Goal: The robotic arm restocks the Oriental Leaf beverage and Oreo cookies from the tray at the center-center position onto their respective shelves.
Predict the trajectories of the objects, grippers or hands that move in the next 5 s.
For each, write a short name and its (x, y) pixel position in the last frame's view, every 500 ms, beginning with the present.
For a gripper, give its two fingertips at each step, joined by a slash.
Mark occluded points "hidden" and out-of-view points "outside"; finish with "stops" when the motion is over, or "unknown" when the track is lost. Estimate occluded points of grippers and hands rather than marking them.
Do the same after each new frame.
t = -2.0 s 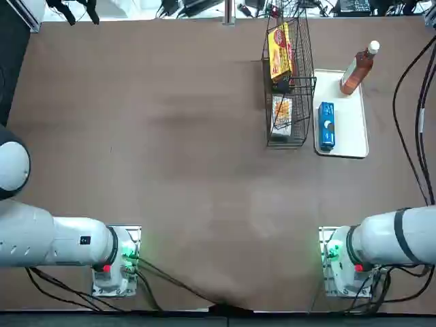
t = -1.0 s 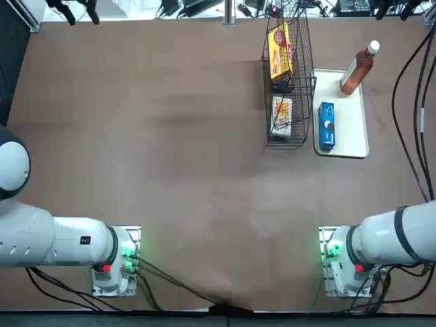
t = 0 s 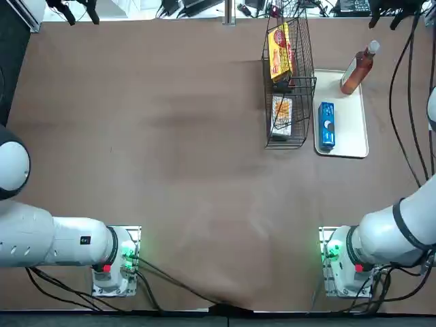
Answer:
amber tea bottle with white cap: (358, 70) (358, 70) (358, 70) (358, 70) (358, 70) (359, 72) (360, 54) (358, 35) (346, 32) (331, 36) (321, 44)
right gripper: (371, 27)/(392, 29) (364, 39)/(385, 42) (361, 48)/(380, 52) (360, 52)/(378, 55) (362, 54)/(375, 57) (364, 55)/(376, 58) (368, 34)/(381, 39) (371, 11)/(385, 18) (363, 5)/(376, 15) (349, 10)/(360, 22) (340, 19)/(350, 33)

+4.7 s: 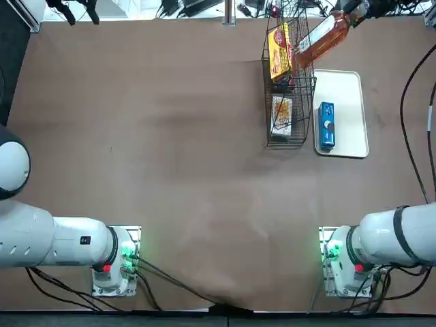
amber tea bottle with white cap: (326, 37) (319, 47) (313, 56) (306, 65) (301, 71) (297, 75) (296, 76) stops
right gripper: (345, 12)/(355, 25) (337, 23)/(347, 36) (330, 34)/(340, 47) (323, 44)/(333, 58) (318, 50)/(327, 63) (312, 54)/(322, 67) (309, 53)/(320, 67) (308, 52)/(320, 67) (311, 50)/(324, 65) (319, 50)/(334, 64) (332, 56)/(347, 67)

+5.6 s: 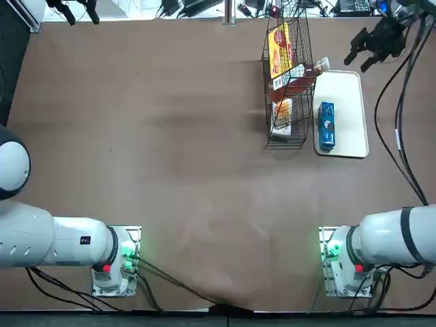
blue Oreo box: (326, 126) (326, 126) (326, 126) (326, 126) (326, 126) (326, 126) (326, 126) (326, 126) (328, 121) (330, 115) (331, 109)
right gripper: (346, 63)/(362, 71) (337, 80)/(353, 86) (328, 95)/(344, 101) (319, 109)/(335, 115) (321, 114)/(337, 121) (321, 119)/(337, 125) (320, 122)/(336, 127) (320, 124)/(335, 129) (321, 120)/(336, 125) (322, 114)/(337, 119) (324, 109)/(339, 113)

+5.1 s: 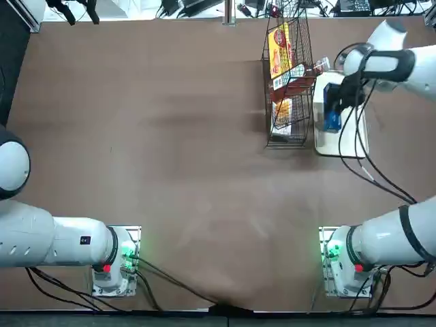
blue Oreo box: (332, 108) (360, 68) (375, 35) (363, 18) (348, 5) (323, 13) (309, 20) (303, 24) (297, 29) (291, 34) (290, 35)
right gripper: (324, 108)/(339, 112) (352, 71)/(368, 75) (370, 47)/(388, 50) outside outside (309, 7)/(329, 12) (300, 11)/(319, 17) (299, 10)/(319, 17) (299, 8)/(320, 16) (300, 6)/(322, 14) (317, 6)/(340, 13)

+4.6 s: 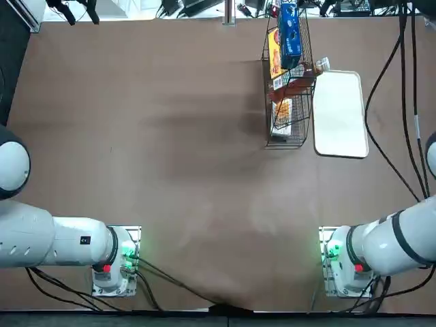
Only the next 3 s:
right gripper: (300, 5)/(322, 14) (321, 7)/(343, 13) (342, 8)/(364, 12) (362, 9)/(386, 11) (366, 14)/(390, 15) (369, 19)/(394, 19) (371, 22)/(396, 21)

